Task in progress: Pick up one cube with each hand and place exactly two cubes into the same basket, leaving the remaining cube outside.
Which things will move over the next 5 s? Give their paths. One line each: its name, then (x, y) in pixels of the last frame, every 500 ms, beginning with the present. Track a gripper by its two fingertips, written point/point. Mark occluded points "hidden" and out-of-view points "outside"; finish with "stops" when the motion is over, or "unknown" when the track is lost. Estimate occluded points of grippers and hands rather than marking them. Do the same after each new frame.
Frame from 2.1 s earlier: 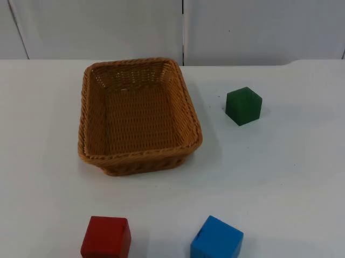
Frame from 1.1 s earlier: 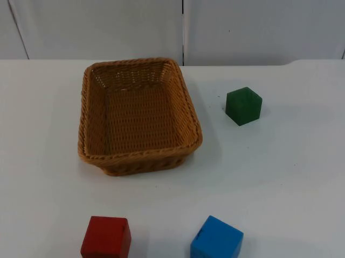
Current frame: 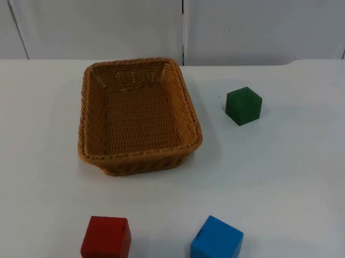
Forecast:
robot's left gripper: outside outside outside outside outside outside/(29, 161) (18, 188)/(78, 187) (45, 203)/(104, 207) (57, 202)/(115, 208) (65, 214)/(122, 224) (74, 234)/(129, 244)
robot's right gripper: outside outside outside outside (340, 29)/outside (276, 44)/(316, 37) (260, 63)/(296, 55) (249, 86)/(284, 78) (229, 81)/(262, 69) (227, 98)/(259, 85) (224, 112)/(254, 98)

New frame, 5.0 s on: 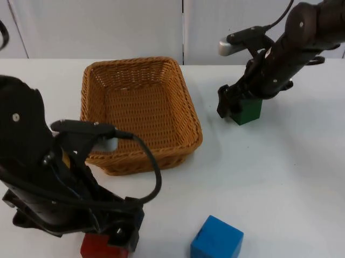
red cube: (106, 240) (106, 240) (104, 241) (100, 242) (99, 214) (100, 181) (103, 155) (122, 131) (141, 116) (139, 117) (143, 130)
green cube: (244, 106) (244, 106) (244, 106) (244, 106) (253, 63) (260, 28) (263, 19) (238, 26) (191, 32) (162, 55) (149, 73)
robot's left gripper: (74, 234)/(129, 244) (79, 231)/(133, 241) (79, 232)/(133, 243) (77, 245)/(127, 256) (86, 236)/(116, 242) (87, 170)/(118, 175) (85, 158)/(116, 164) (101, 137)/(130, 146) (132, 115)/(157, 126) (127, 114)/(149, 124) (133, 133)/(153, 144)
robot's right gripper: (224, 112)/(254, 98) (223, 117)/(253, 102) (223, 117)/(253, 102) (225, 115)/(251, 103) (233, 80)/(250, 73) (242, 19)/(261, 11) (243, 20)/(262, 12) (220, 30)/(238, 20) (172, 31)/(190, 24) (142, 56)/(160, 52) (133, 75)/(150, 69)

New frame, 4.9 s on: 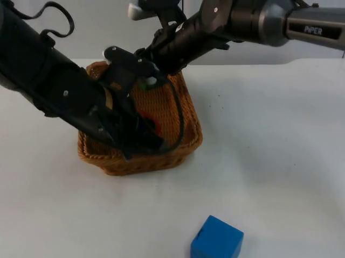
green cube: (149, 73) (148, 78) (140, 95) (144, 91) stops
robot's left gripper: (132, 132)/(152, 143) (134, 132)/(155, 143) (130, 128)/(159, 144) (116, 90)/(150, 106) (80, 34)/(121, 51) (31, 21)/(81, 38) outside/(29, 1) outside outside outside outside
robot's right gripper: (133, 74)/(150, 68) (134, 76)/(151, 70) (130, 76)/(154, 68) (133, 22)/(159, 15) outside outside outside outside (284, 9)/outside outside outside

